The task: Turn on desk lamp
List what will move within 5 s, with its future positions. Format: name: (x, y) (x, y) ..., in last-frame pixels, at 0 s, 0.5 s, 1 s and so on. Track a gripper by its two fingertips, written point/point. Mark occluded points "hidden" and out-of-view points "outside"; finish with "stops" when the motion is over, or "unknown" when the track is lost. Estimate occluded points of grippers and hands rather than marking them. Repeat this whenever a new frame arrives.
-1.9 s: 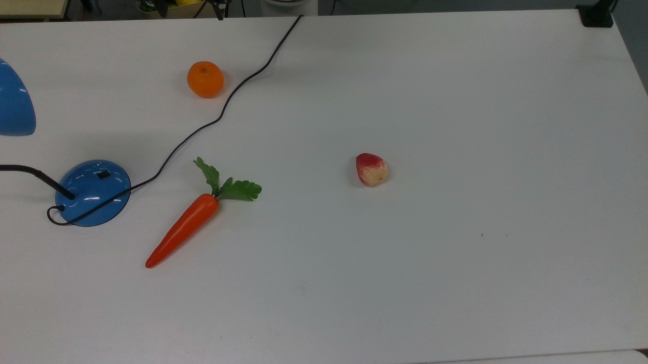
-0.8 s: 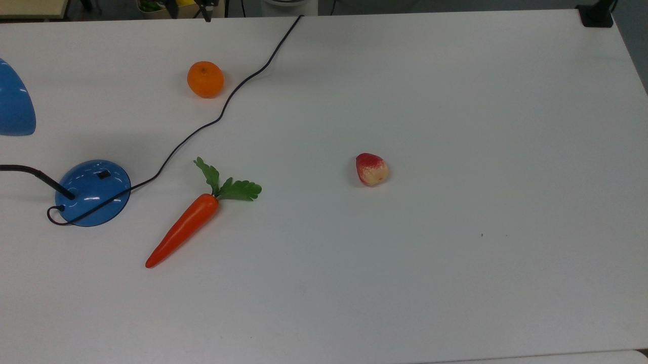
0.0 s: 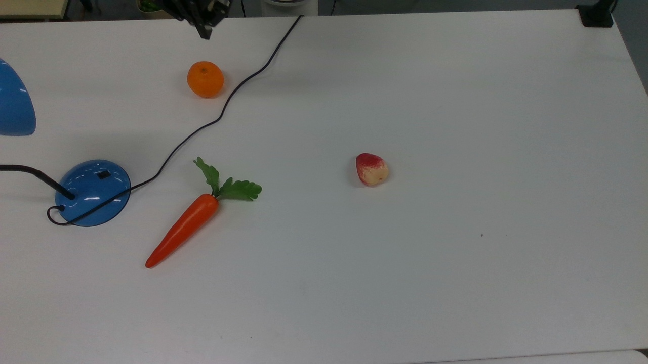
gripper: (204, 34)/(205, 34) (204, 57)/(204, 57) (171, 75)/(171, 75) (135, 94)/(135, 94) (112, 125)/(112, 126) (98, 150)/(98, 150) (99, 163)/(100, 163) (100, 171)/(100, 171) (96, 175)/(96, 176) (95, 178)/(95, 179) (92, 179)/(92, 179)

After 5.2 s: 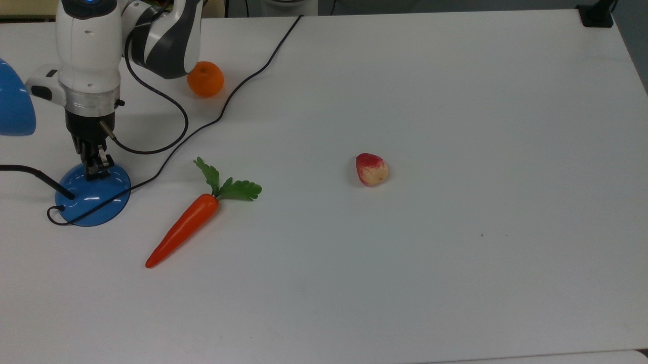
gripper: (92, 179)/(92, 179) (94, 178)/(94, 178) (96, 177)/(96, 178) (100, 177)/(101, 177) (100, 177)/(101, 177) (99, 177)/(100, 177) (97, 176)/(98, 176) (103, 171)/(103, 172) (181, 107)/(183, 108) (185, 41)/(225, 46) (163, 14)/(215, 16)

